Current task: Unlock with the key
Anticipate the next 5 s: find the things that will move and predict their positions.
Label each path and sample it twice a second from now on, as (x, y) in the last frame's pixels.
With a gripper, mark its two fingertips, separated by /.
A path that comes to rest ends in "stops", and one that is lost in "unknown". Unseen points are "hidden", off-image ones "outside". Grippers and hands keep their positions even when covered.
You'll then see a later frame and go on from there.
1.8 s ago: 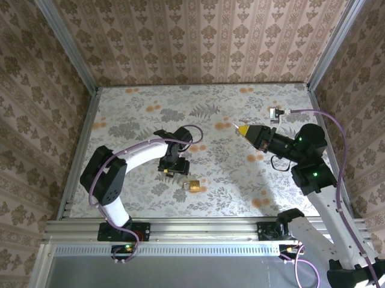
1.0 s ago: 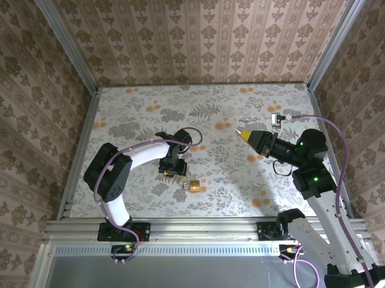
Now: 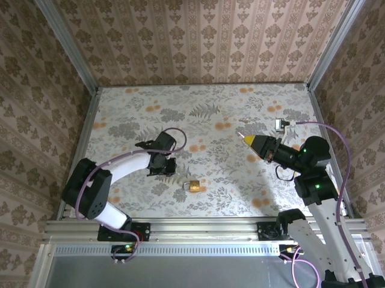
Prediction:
small dark padlock: (169, 174) (169, 175) (169, 175) (168, 176) (167, 178) (165, 179) (164, 180) (164, 180) hidden (189, 83) (190, 91)
small silver key: (242, 136) (241, 138) (239, 141) (238, 144) (238, 144) (238, 144) (238, 146) (239, 147) (229, 150) (207, 127) (198, 115)
robot's left gripper: (169, 172)/(172, 172) (161, 174)/(162, 174) (163, 174)/(163, 174) (168, 173)/(168, 173) (166, 177)/(167, 177) (162, 178)/(169, 178) (162, 181)/(167, 181) (162, 180)/(167, 180) (168, 174)/(169, 173) (193, 85)/(193, 84) (194, 91)/(194, 91)
robot's right gripper: (245, 138)/(246, 138) (245, 139)/(245, 139) (244, 141)/(244, 141) (241, 146)/(241, 146) (240, 146)/(240, 146) (240, 147)/(240, 147) (241, 149)/(241, 149) (241, 150)/(241, 150) (237, 152)/(237, 152) (203, 120)/(203, 120) (202, 115)/(202, 115)

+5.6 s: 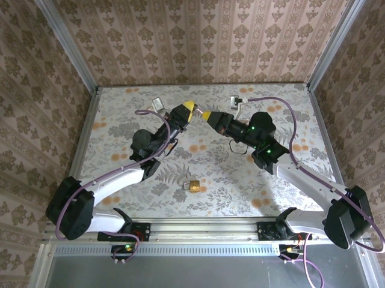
small dark padlock: (191, 105) (191, 106) (191, 106) (193, 107) (192, 107) (192, 107) (195, 107) (195, 106) (195, 105) (196, 109) (196, 114)
small silver key: (201, 112) (200, 113) (199, 116) (199, 116) (202, 116) (202, 116) (203, 116) (203, 115) (202, 115) (200, 119) (202, 121)
robot's left gripper: (193, 103)/(193, 103) (193, 104)/(193, 104) (193, 105)/(193, 104) (196, 106)/(196, 106) (194, 106)/(194, 105) (194, 106)/(194, 106) (198, 108)/(198, 107) (201, 105)/(200, 105) (196, 104)/(196, 104) (200, 109)/(200, 108) (198, 116)/(198, 116)
robot's right gripper: (204, 114)/(204, 114) (203, 116)/(204, 116) (202, 119)/(202, 119) (202, 119)/(202, 119) (205, 119)/(205, 119) (205, 119)/(205, 119) (205, 119)/(205, 119) (208, 116)/(208, 116) (201, 117)/(201, 117) (203, 122)/(203, 122) (202, 126)/(202, 126)

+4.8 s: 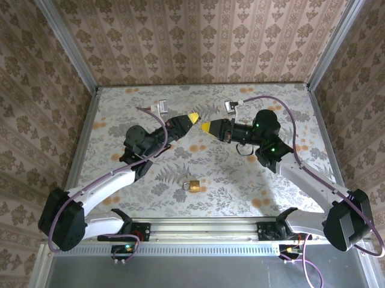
small dark padlock: (194, 115) (199, 111) (190, 111) (188, 115) (197, 146) (203, 157) (207, 160) (211, 163) (212, 162) (212, 160) (219, 166)
small silver key: (200, 123) (203, 118) (199, 114) (198, 116) (203, 153) (206, 165) (209, 169) (211, 172) (212, 173) (211, 170) (218, 175)
robot's left gripper: (198, 116)/(198, 116) (203, 112)/(204, 112) (194, 111)/(194, 112) (195, 112)/(195, 113) (202, 151)/(202, 152) (205, 160)/(206, 161) (211, 164)/(212, 165) (212, 168)/(212, 168) (211, 164)/(215, 170) (203, 159)/(209, 167) (195, 150)/(200, 156)
robot's right gripper: (203, 126)/(203, 126) (203, 120)/(203, 120) (199, 115)/(198, 115) (204, 109)/(203, 113) (212, 125)/(222, 124) (204, 155)/(212, 152) (207, 156)/(210, 155) (210, 159)/(211, 159) (211, 156)/(211, 156) (213, 154)/(213, 154) (226, 163)/(226, 163)

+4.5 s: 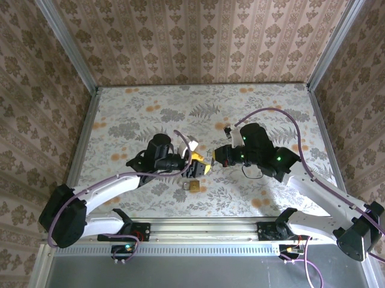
small dark padlock: (212, 160) (219, 166) (225, 172) stops
small silver key: (211, 170) (218, 175) (225, 180) stops
robot's left gripper: (203, 159)/(209, 167) (195, 150)/(200, 156) (187, 148)/(194, 154) (183, 148)/(190, 154) (174, 151)/(184, 154) (169, 161)/(182, 162) (169, 160)/(182, 161) (170, 160)/(182, 161) (172, 158)/(184, 159) (203, 131)/(208, 123) (211, 131)/(206, 117)
robot's right gripper: (213, 154)/(213, 154) (226, 163)/(226, 163) (225, 169)/(226, 169) (219, 168)/(221, 168) (211, 153)/(230, 151) (237, 118)/(250, 120) (241, 118)/(250, 119) (244, 120)/(250, 120) (247, 122)/(247, 122) (229, 110)/(230, 110) (210, 142)/(210, 142)

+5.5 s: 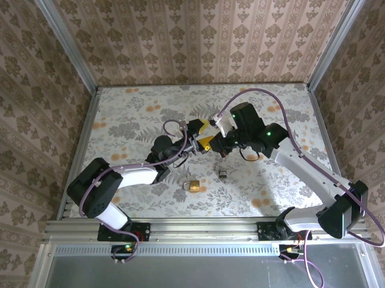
small silver key: hidden hidden (208, 143) (192, 130) (192, 124) (191, 124) (191, 124) (202, 129) (221, 137) (234, 160) (236, 163)
robot's left gripper: (213, 136)/(209, 123) (214, 133)/(213, 132) (210, 133)/(210, 133) (192, 119)/(192, 119) (190, 112)/(190, 112) (190, 111)/(190, 111) (190, 113)/(190, 113) (190, 114)/(190, 114) (175, 133)/(188, 134) (191, 182)/(195, 197) (193, 180)/(193, 196)
robot's right gripper: (209, 144)/(209, 144) (208, 148)/(208, 147) (209, 146)/(209, 146) (201, 134)/(212, 133) (195, 124)/(199, 129) (192, 127)/(193, 129) (192, 126)/(193, 127) (193, 128)/(194, 128) (223, 138)/(223, 138) (238, 159)/(238, 159) (238, 164)/(238, 164)

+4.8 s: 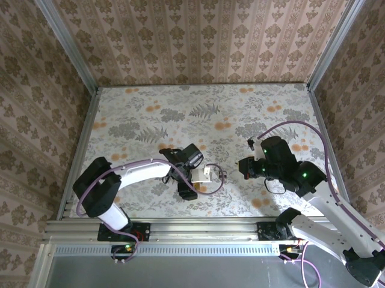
small silver key: (236, 163) (235, 163) (240, 161) (224, 170) (217, 176) (217, 176) (218, 175) (219, 175) (220, 174) (221, 174) hidden
robot's left gripper: (193, 180)/(194, 196) (194, 179)/(193, 194) (195, 180)/(194, 189) (199, 165)/(199, 175) (202, 167)/(202, 177) (206, 172)/(206, 182) (208, 174)/(207, 185) (209, 175)/(208, 185) (210, 174)/(209, 184) (211, 177)/(210, 187) (213, 177)/(213, 187)
robot's right gripper: (239, 164)/(239, 164) (237, 165)/(237, 165) (239, 163)/(239, 163) (230, 169)/(230, 169) (218, 178)/(218, 178) (218, 177)/(218, 177) (218, 178)/(218, 178) (218, 178)/(218, 178) (218, 179)/(219, 179) (217, 180)/(218, 180) (218, 178)/(225, 180)

